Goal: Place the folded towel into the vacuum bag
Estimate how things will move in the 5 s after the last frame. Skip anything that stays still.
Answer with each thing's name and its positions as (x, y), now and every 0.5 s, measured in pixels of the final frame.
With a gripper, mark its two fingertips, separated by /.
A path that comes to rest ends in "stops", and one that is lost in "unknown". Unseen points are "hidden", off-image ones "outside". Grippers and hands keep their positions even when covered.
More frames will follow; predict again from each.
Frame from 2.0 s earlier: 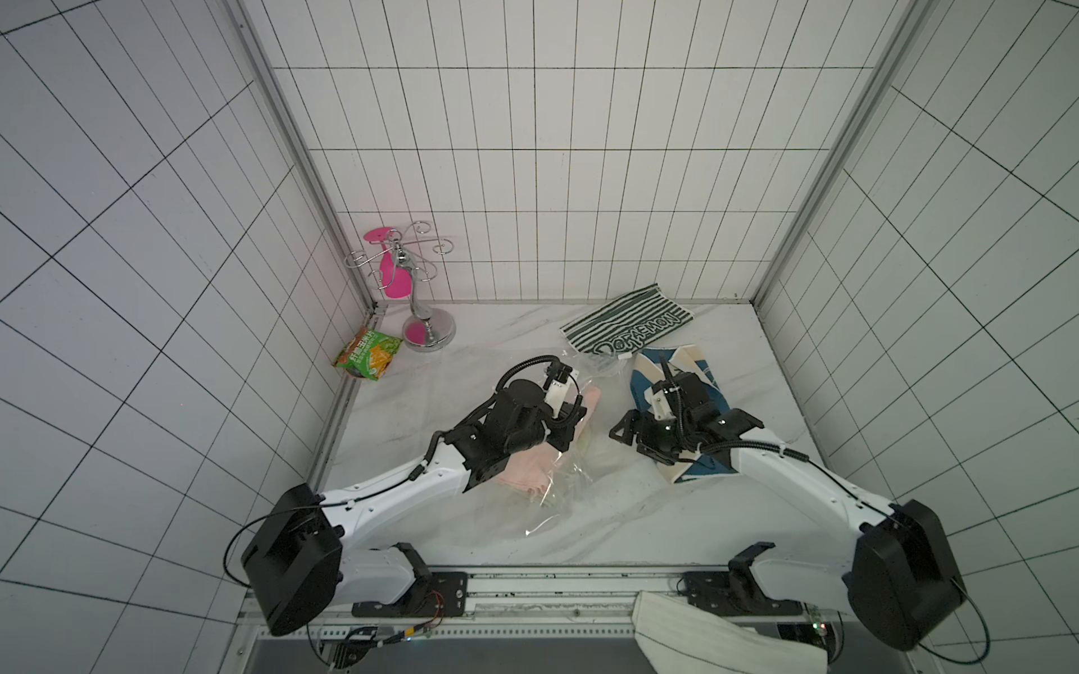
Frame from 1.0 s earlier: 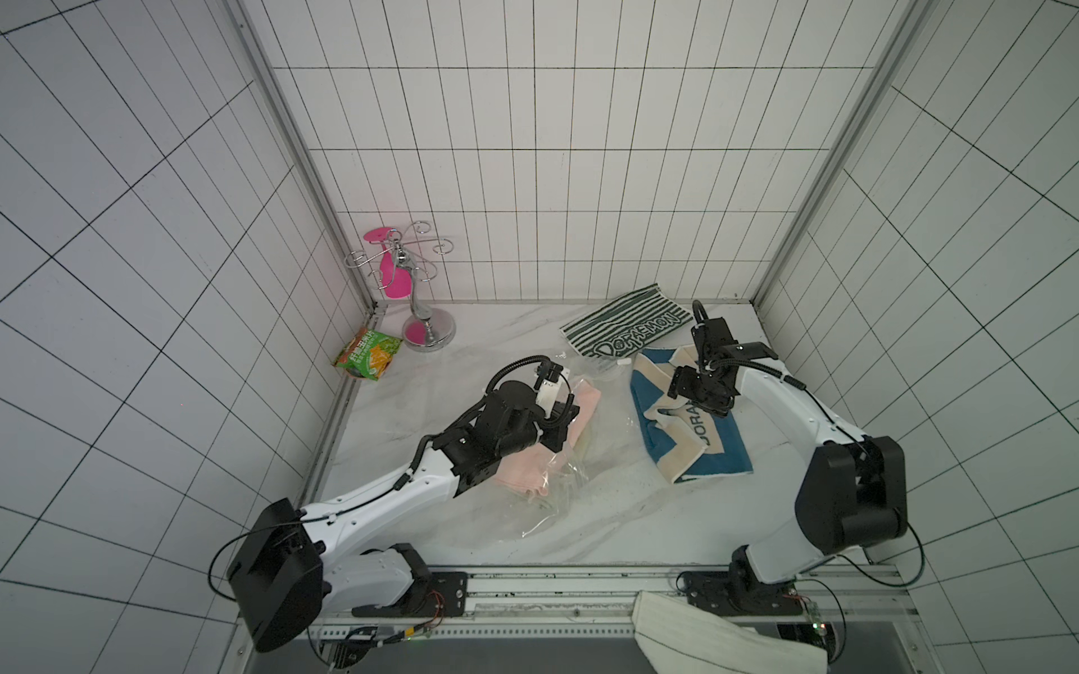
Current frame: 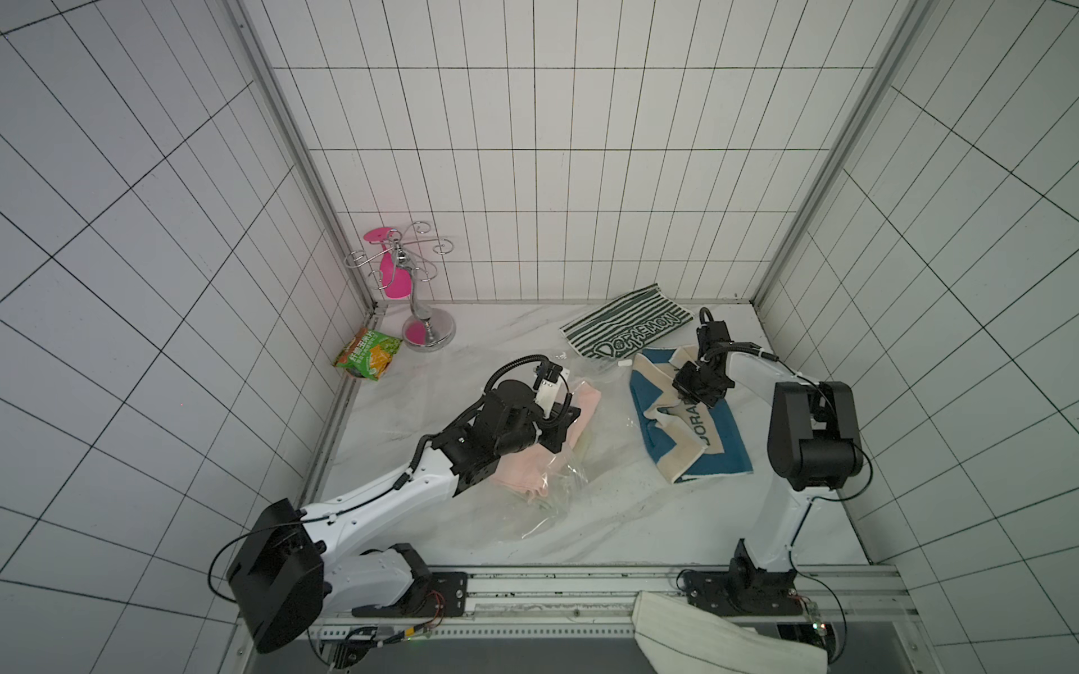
robot's right gripper: (682, 396)/(683, 397) (708, 348)/(709, 348) (721, 342)/(738, 345) (707, 427)/(723, 435) (699, 437)/(715, 446) (709, 441)/(709, 441) (744, 450)/(744, 450) (718, 391)/(761, 410) (701, 392)/(740, 406) (699, 399)/(711, 406) (701, 405)/(704, 406)

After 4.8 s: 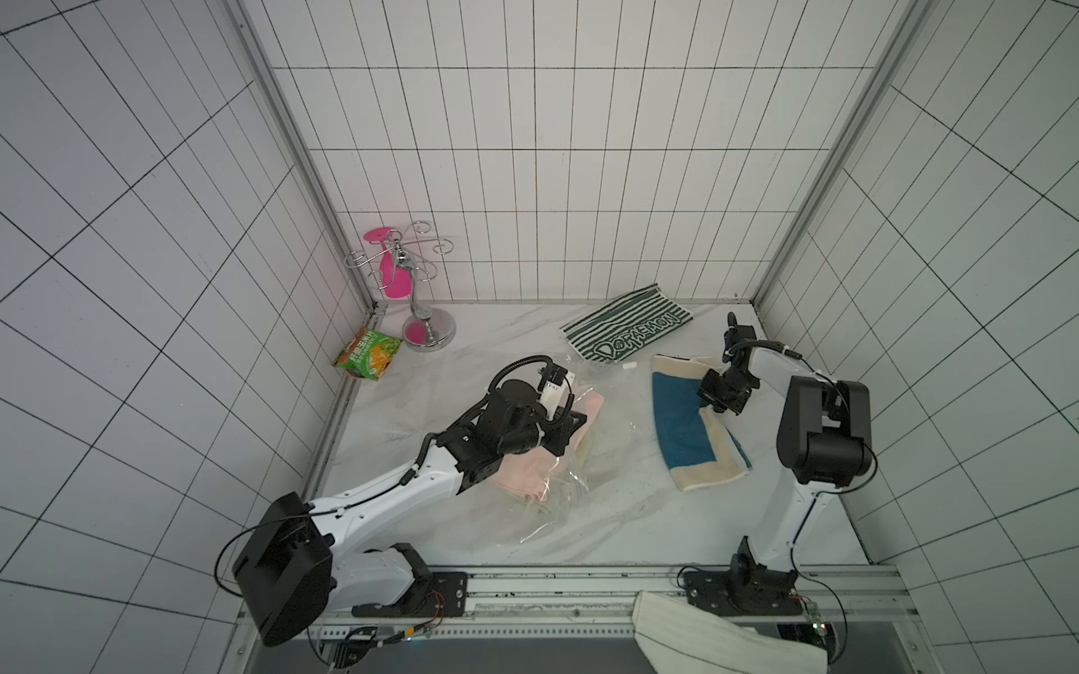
blue and beige towel: (696, 425) (686, 434) (658, 441) (623, 451) (610, 452) (588, 428) (587, 421) (583, 413) (582, 417) stops
robot's right gripper: (703, 406)/(706, 408) (698, 402)/(701, 404) (666, 408)/(669, 410) (611, 408)/(612, 409) (609, 424)/(611, 425) (584, 381)/(585, 382) (584, 364)/(586, 365) (578, 373)/(593, 384) (612, 391)/(635, 398) (583, 461)/(600, 461) (579, 462)/(598, 461)

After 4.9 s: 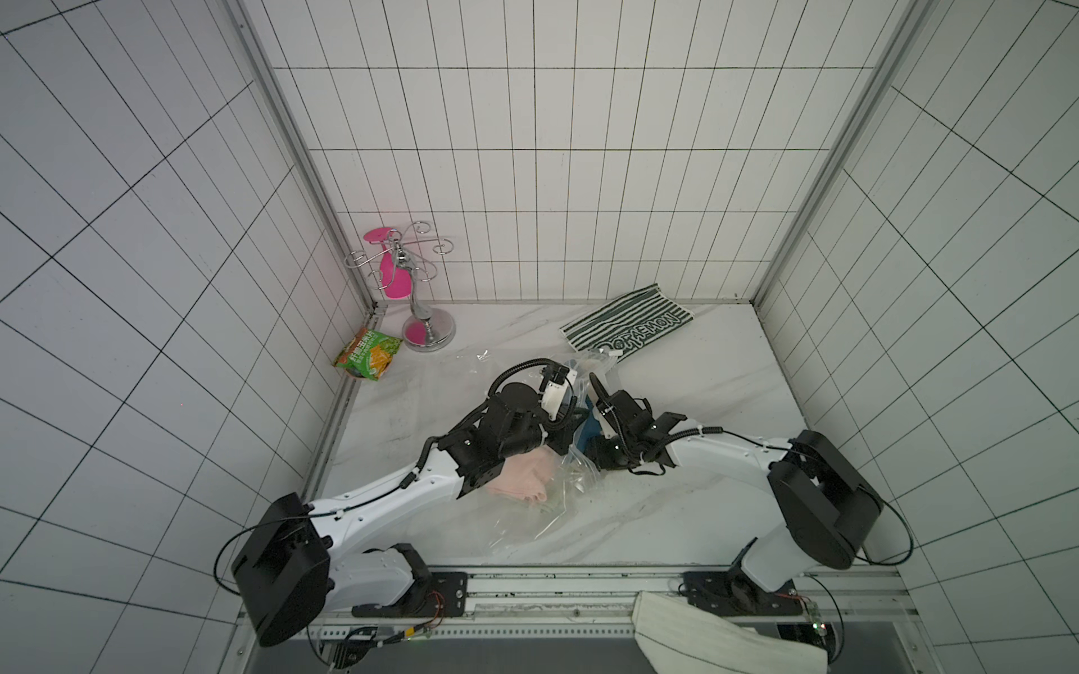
blue and beige towel: (578, 421) (573, 421) (551, 423) (545, 428) (559, 431) (573, 433) (569, 436) (564, 445) (558, 457) (558, 465) (565, 471)
clear vacuum bag: (519, 440) (518, 440) (501, 435) (497, 438) (510, 442) (523, 447) (524, 447) (526, 448) (528, 449) (532, 451) (540, 454)
pink towel: (531, 450) (529, 450) (518, 448) (509, 453) (515, 457) (521, 462) (521, 462) (522, 463) (523, 465) (527, 468) (535, 471)
robot's left gripper: (588, 413)/(588, 413) (586, 412)/(587, 413) (567, 405)/(568, 406) (555, 433)/(555, 434) (587, 425)/(588, 425) (579, 416)/(580, 417) (587, 416)/(588, 416) (596, 420)/(597, 421) (591, 410)/(592, 410) (587, 413)/(588, 414) (593, 419)/(593, 419)
robot's right gripper: (582, 461)/(603, 460) (571, 461)/(572, 461) (525, 445)/(525, 445) (517, 471)/(522, 477) (559, 462)/(568, 463) (618, 448)/(642, 452) (585, 458)/(604, 462) (552, 473)/(554, 474) (538, 458)/(539, 460) (573, 477)/(590, 491) (613, 432)/(628, 451)

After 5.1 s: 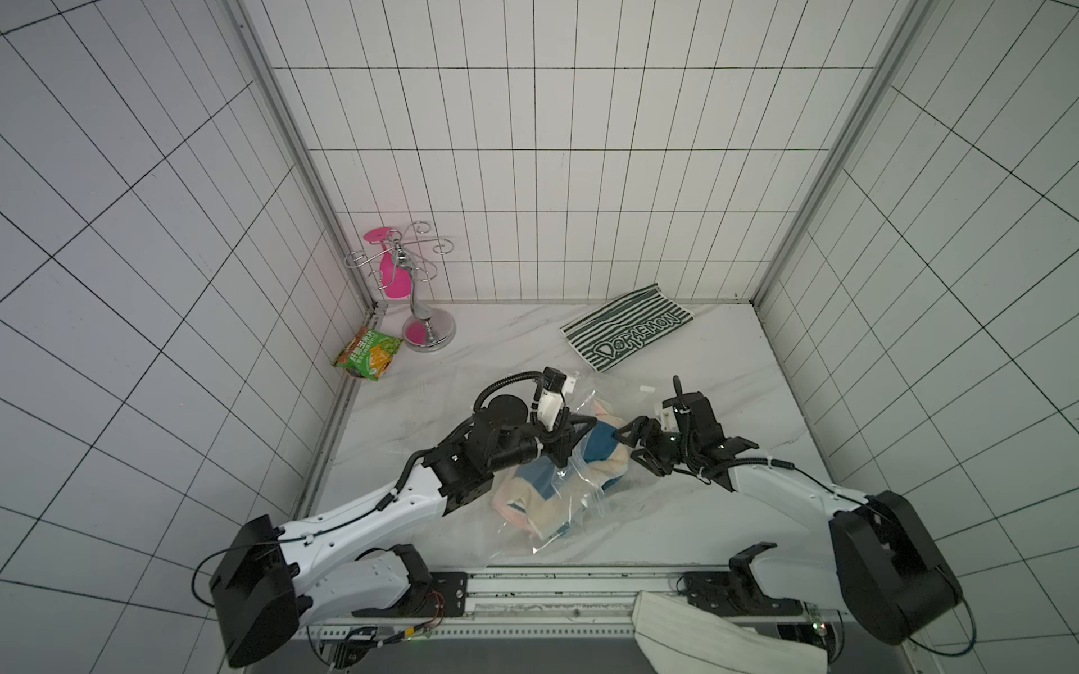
blue and beige towel: (566, 472) (561, 474) (545, 475) (541, 473) (541, 471) (539, 467) (538, 468) (538, 470) (538, 471) (537, 468) (532, 460)
clear vacuum bag: (541, 455) (542, 457) (537, 458) (536, 456) (536, 454) (534, 452) (533, 452) (533, 452) (532, 453) (529, 450) (521, 441)
pink towel: (536, 472) (534, 473) (524, 477) (523, 476) (523, 474) (519, 471) (518, 471) (518, 472) (518, 471) (517, 469) (512, 461)
robot's right gripper: (614, 434)/(631, 454) (606, 435)/(620, 452) (579, 403)/(581, 405) (572, 414)/(587, 423) (575, 427)/(595, 435) (554, 480)/(557, 482) (544, 482)/(549, 485) (574, 465)/(588, 471) (569, 428)/(571, 429) (545, 422)/(549, 427) (563, 451)/(573, 455)

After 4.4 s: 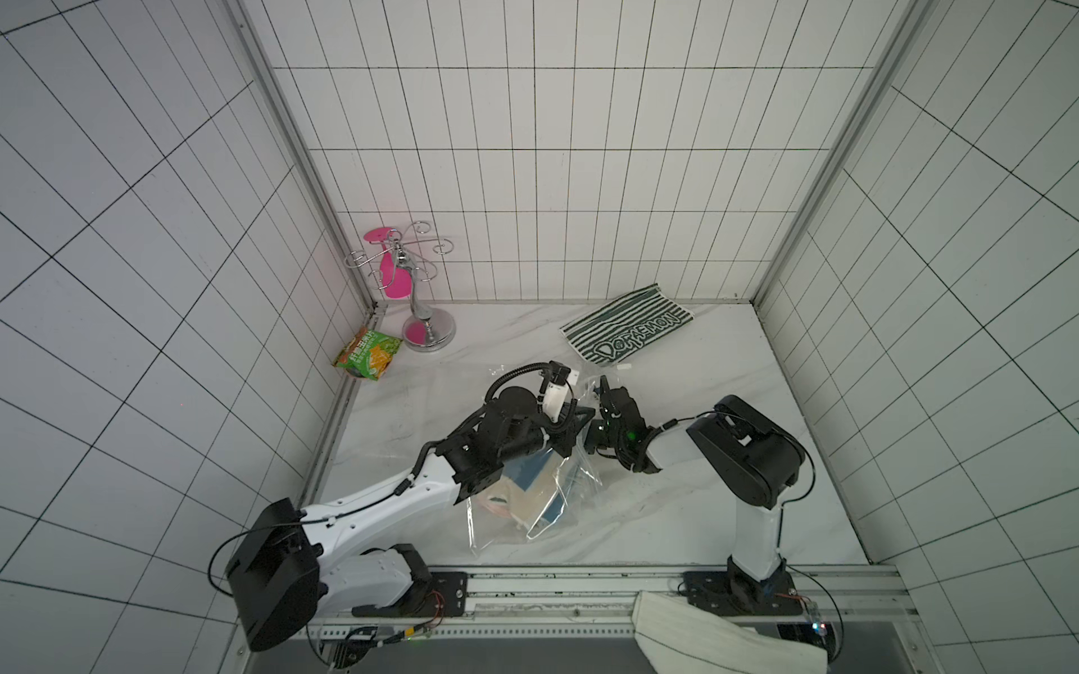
blue and beige towel: (538, 470) (533, 462) (528, 453) (528, 454) (528, 455) (526, 452) (523, 448) (522, 441) stops
clear vacuum bag: (531, 452) (523, 443) (514, 435) stops
pink towel: (518, 470) (513, 463) (507, 455) (507, 456) (507, 456) (506, 456) (503, 454) stops
robot's left gripper: (593, 412)/(594, 412) (588, 402)/(589, 402) (581, 400)/(582, 400) (579, 399)/(580, 399) (581, 403)/(582, 403) (572, 395)/(573, 396) (568, 396)/(568, 396) (555, 383)/(556, 383) (515, 366)/(516, 366) (520, 377)/(521, 377) (523, 379)/(524, 379)
robot's right gripper: (548, 428)/(552, 432) (564, 439)/(572, 444) (540, 457)/(549, 461) (568, 449)/(580, 455) (570, 443)/(580, 448) (537, 398)/(543, 404) (537, 411)/(545, 418) (577, 443)/(589, 449) (633, 373)/(646, 383) (607, 352)/(626, 367) (601, 356)/(610, 364)

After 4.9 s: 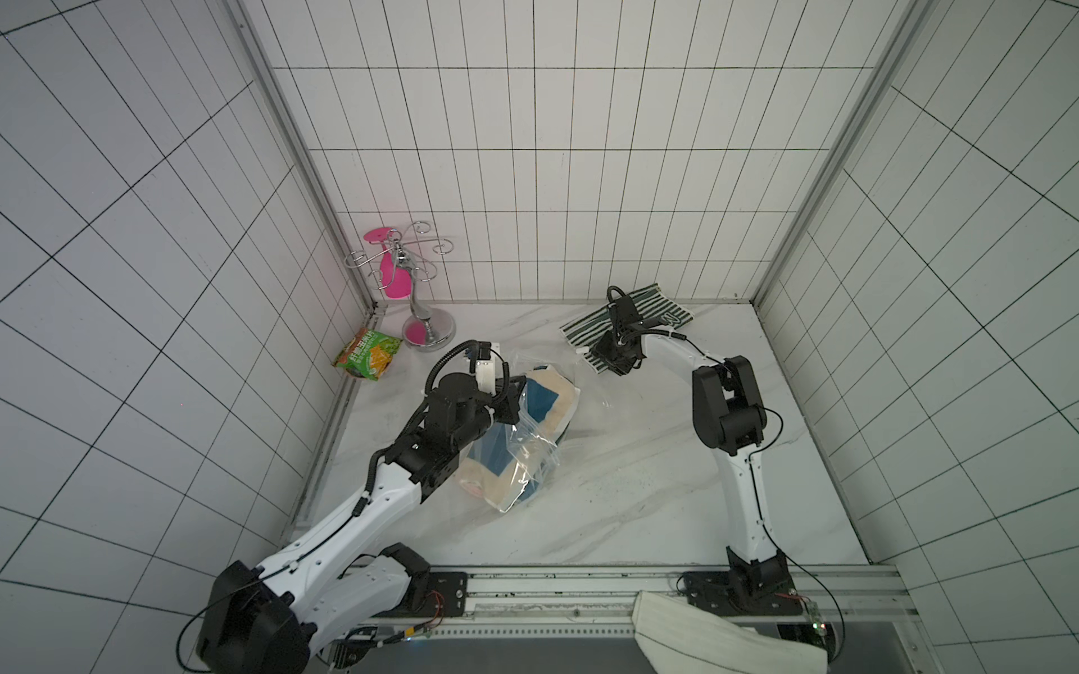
green striped towel: (627, 324) (644, 361) (660, 399) (668, 435) (668, 435) (663, 430) (661, 433) (643, 444) (598, 479) (585, 455) (574, 417)
robot's left gripper: (523, 379)/(524, 379) (522, 379)/(523, 379) (526, 378)/(527, 378) (537, 375)/(538, 375) (540, 374)/(540, 374) (537, 374)/(538, 374) (541, 385)/(542, 385) (559, 402)/(559, 403) (575, 416)/(576, 416) stops
robot's right gripper: (598, 355)/(611, 365) (614, 364)/(615, 365) (664, 427)/(665, 428) (684, 432)/(727, 453) (673, 398)/(711, 413) (679, 403)/(680, 404) (672, 389)/(674, 390) (636, 408)/(638, 408) (575, 440)/(577, 440) (558, 402)/(559, 403) (557, 360)/(558, 362)

